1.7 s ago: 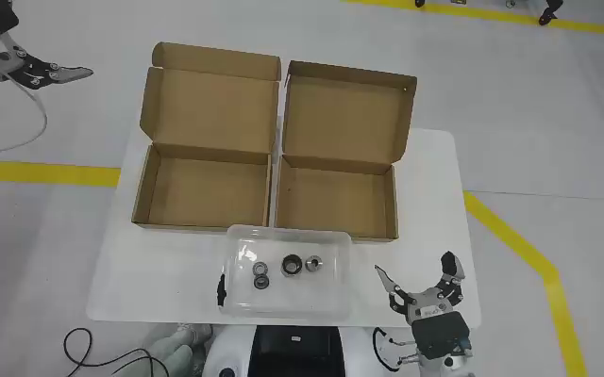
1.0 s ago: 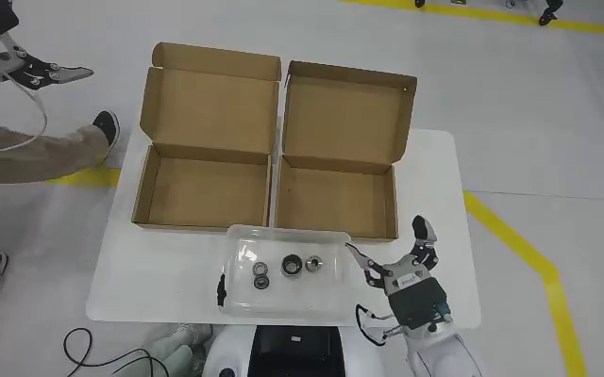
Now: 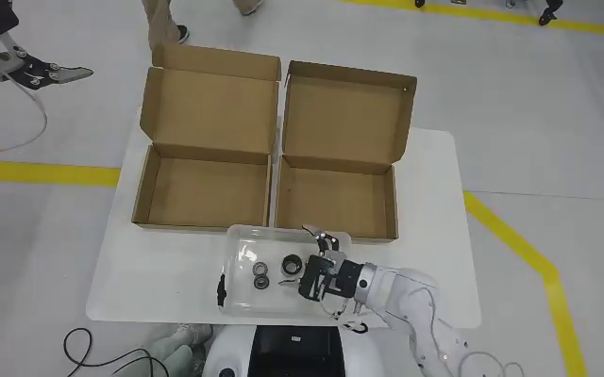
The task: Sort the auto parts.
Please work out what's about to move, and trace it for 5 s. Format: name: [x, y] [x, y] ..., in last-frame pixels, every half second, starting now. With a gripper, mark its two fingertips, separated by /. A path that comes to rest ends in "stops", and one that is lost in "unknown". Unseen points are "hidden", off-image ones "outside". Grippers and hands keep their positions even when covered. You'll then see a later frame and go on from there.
large dark cylindrical needle bearing: [292, 266] [292, 266] [292, 266] [292, 266] [292, 266] hidden hidden hidden [280, 231] [282, 198] [303, 154]
robot's right gripper: [280, 287]/[304, 223] [287, 292]/[303, 229] [287, 292]/[303, 229] [286, 299]/[299, 235] [284, 299]/[294, 246] [283, 293]/[291, 248] [285, 277]/[288, 260] [279, 273]/[282, 254] [276, 253]/[280, 232] [271, 215]/[278, 189] [293, 172]/[306, 142]

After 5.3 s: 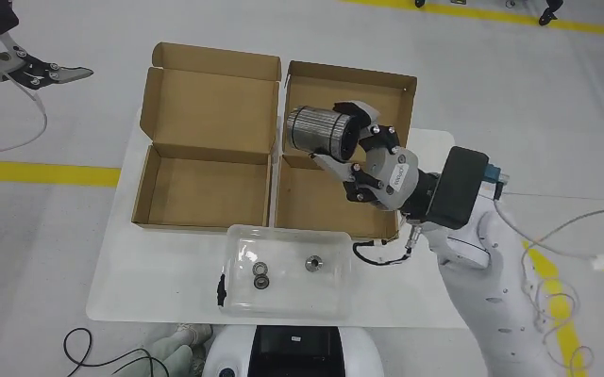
large dark cylindrical needle bearing: [323, 133] [330, 131] [328, 133] [320, 149] [314, 164] [309, 180] [305, 193] hidden [304, 199] stops
robot's right gripper: [315, 155]/[330, 121] [326, 152]/[342, 117] [318, 154]/[335, 122] [309, 158]/[322, 138] [303, 172]/[314, 158] [300, 185]/[310, 173] [297, 199]/[306, 187] [282, 216]/[308, 176] [269, 247]/[294, 191] [275, 289]/[299, 230] [286, 294]/[316, 241]

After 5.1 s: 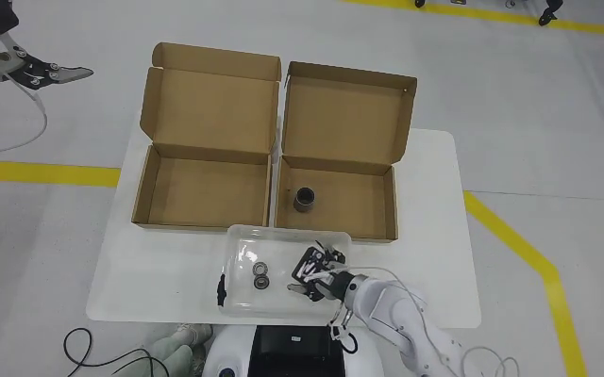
silver metal sleeve: hidden hidden hidden hidden hidden [271, 238] [281, 188] [295, 188] [309, 188] [314, 174] [305, 160]
robot's right gripper: [288, 292]/[319, 241] [291, 290]/[323, 245] [292, 285]/[320, 250] [303, 272]/[310, 265] [288, 267]/[293, 259] [262, 247]/[266, 237] [274, 187]/[280, 175] [285, 177]/[291, 164] [297, 205]/[300, 186] [314, 191]/[317, 174] [296, 165]/[304, 155]

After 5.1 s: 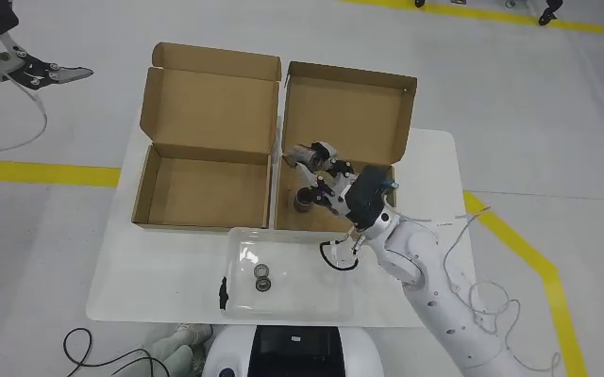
silver metal sleeve: [303, 157] [316, 173] [330, 188] [329, 197] [326, 202] [325, 203] [325, 203] hidden [325, 203] stops
robot's right gripper: [297, 163]/[305, 154] [321, 168]/[330, 162] [326, 187]/[333, 183] [322, 197]/[329, 193] [318, 202]/[325, 198] [310, 206]/[331, 194] [308, 204]/[330, 188] [289, 221]/[304, 197] [276, 282]/[279, 245] [266, 298]/[267, 271] [261, 290]/[263, 267]

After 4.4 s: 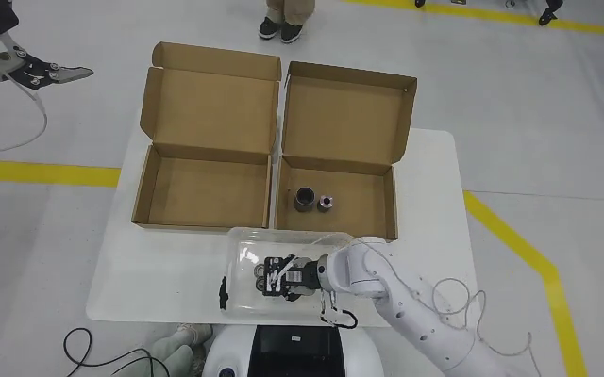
small tapered roller bearing: [263, 284] hidden hidden hidden hidden [260, 243] [256, 210] [257, 183] [267, 163] [276, 144] [273, 144]
robot's right gripper: [267, 296]/[268, 269] [263, 294]/[265, 269] [263, 291]/[265, 268] [265, 275]/[265, 275] [266, 265]/[266, 264] [260, 249]/[260, 248] [254, 219]/[254, 218] [264, 180]/[264, 179] [278, 150]/[278, 148] [281, 146]/[282, 145] [275, 154]/[275, 153]

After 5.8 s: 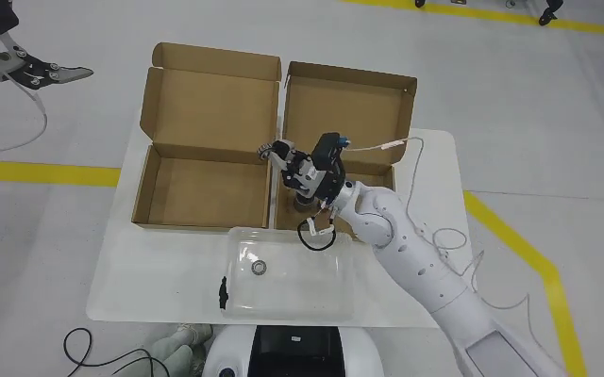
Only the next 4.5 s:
small tapered roller bearing: [265, 151] [251, 173] [238, 194] [237, 204] hidden hidden hidden [239, 200] stops
robot's right gripper: [267, 153]/[267, 153] [247, 176]/[247, 175] [238, 195]/[239, 195] [235, 205]/[235, 205] [229, 203]/[232, 198] [199, 205]/[203, 192] [207, 236]/[209, 222] [244, 269]/[246, 254] [253, 286]/[255, 261] [254, 287]/[256, 260]

